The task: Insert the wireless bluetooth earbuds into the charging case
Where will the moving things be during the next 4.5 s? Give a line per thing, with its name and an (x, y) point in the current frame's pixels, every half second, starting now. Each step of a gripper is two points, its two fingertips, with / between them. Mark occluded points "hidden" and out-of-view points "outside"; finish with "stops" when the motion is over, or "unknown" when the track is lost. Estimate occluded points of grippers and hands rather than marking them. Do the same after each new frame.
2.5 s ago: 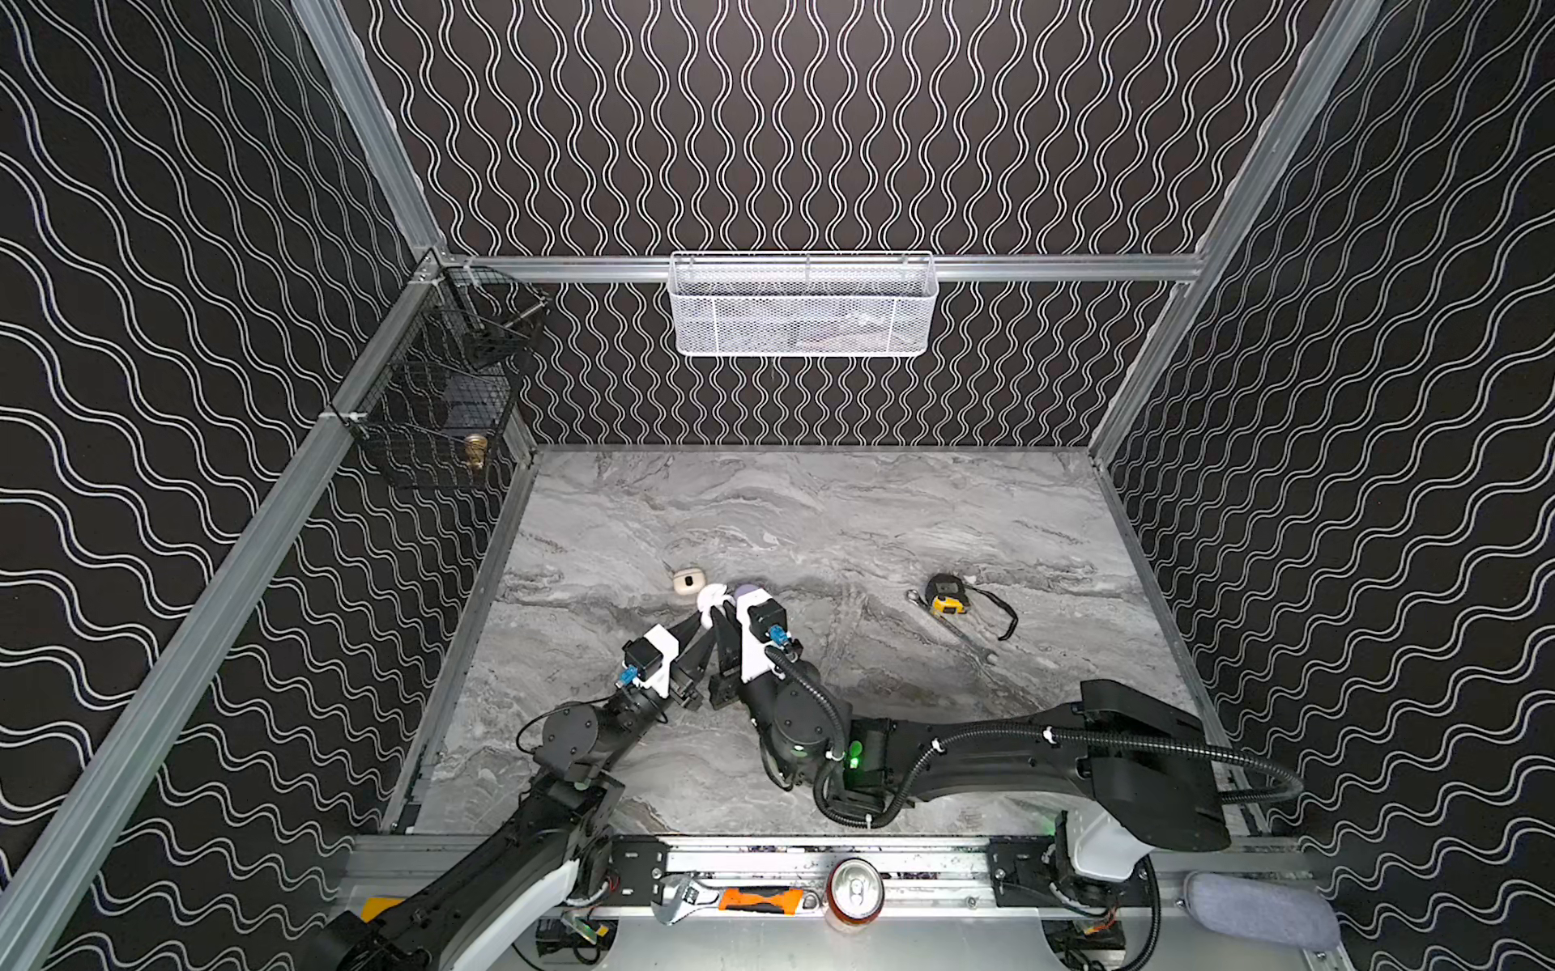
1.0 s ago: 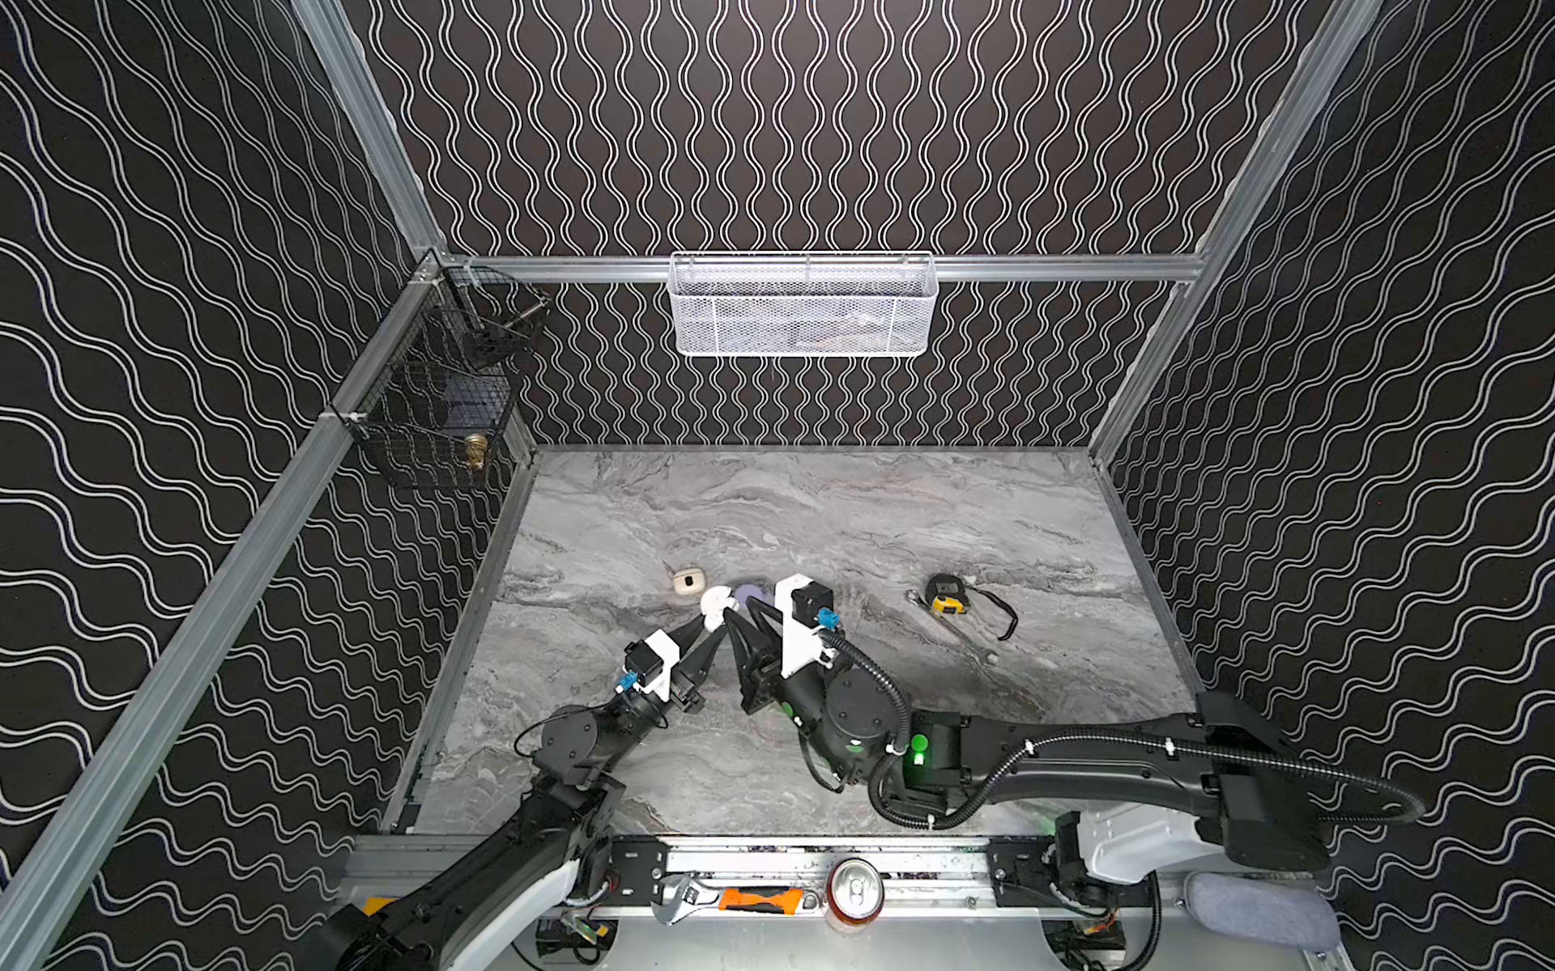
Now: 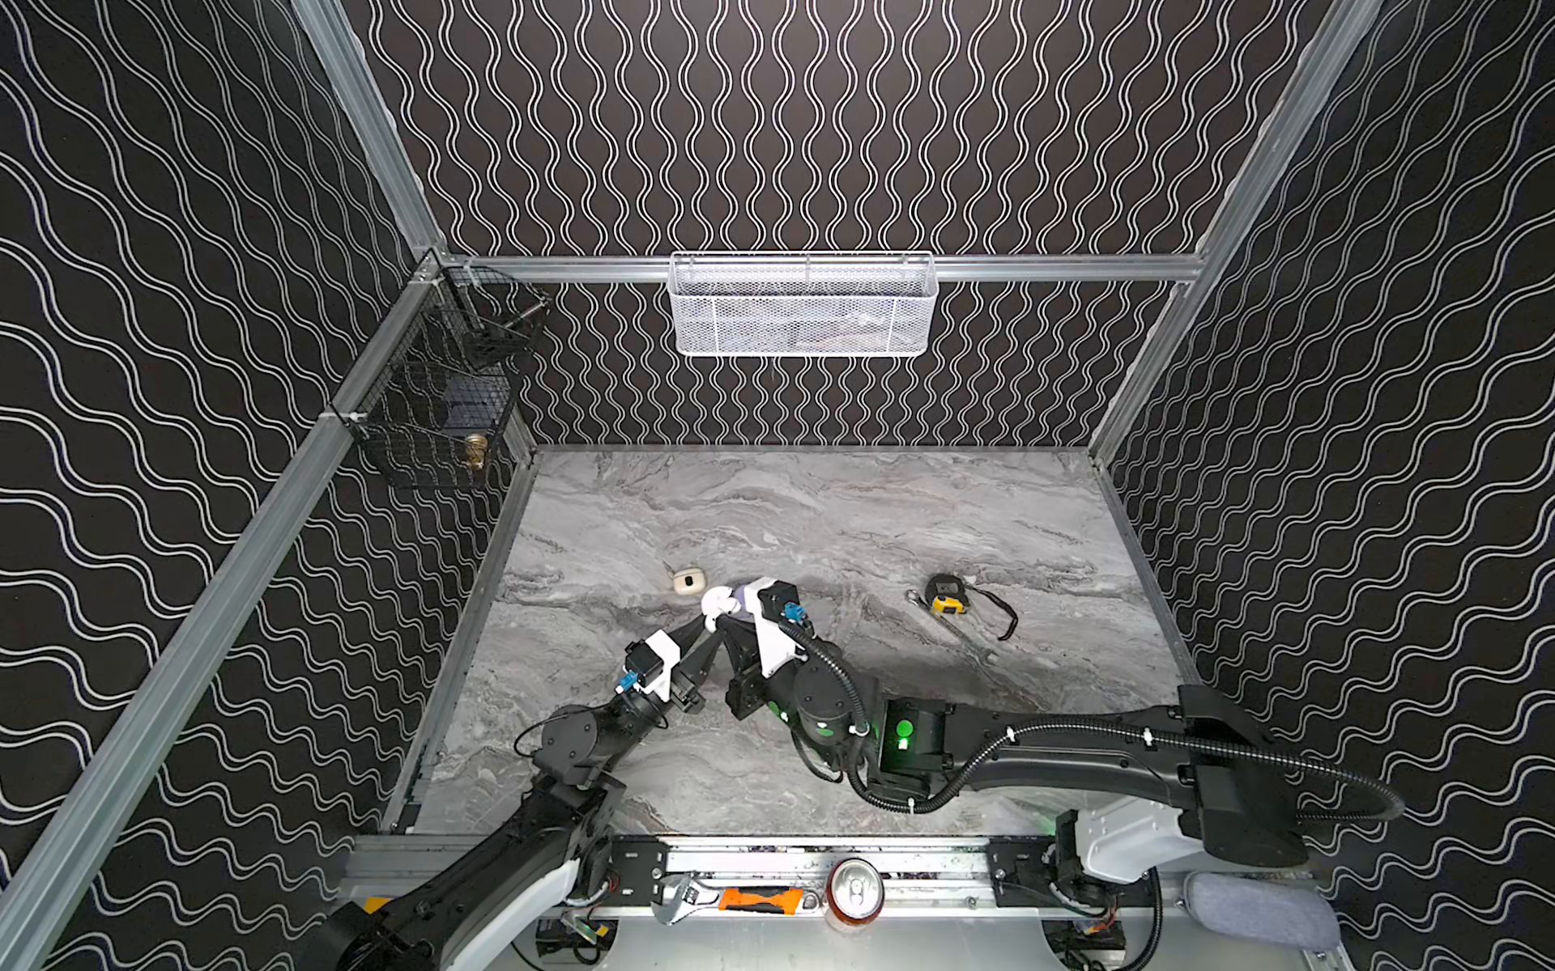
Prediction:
white round charging case: (719, 602) (735, 609) (754, 629) (768, 646) (760, 595) (762, 591) (797, 639) stops
robot's left gripper: (718, 614)/(726, 622) (731, 619)/(739, 628) (761, 637)/(767, 649) (762, 640)/(767, 652) (750, 584)/(757, 591) (768, 612)/(775, 610) (798, 641)/(812, 637) (649, 578)/(706, 569) (571, 626)/(629, 617) (612, 576)/(667, 583)
robot's right gripper: (719, 620)/(721, 619) (782, 537)/(799, 531) (776, 573)/(796, 556) (759, 631)/(773, 608) (846, 560)/(875, 547) (932, 551)/(995, 562) (1000, 582)/(1062, 600) (1023, 585)/(1087, 601) (1022, 573)/(1083, 586) (1022, 574)/(1083, 587)

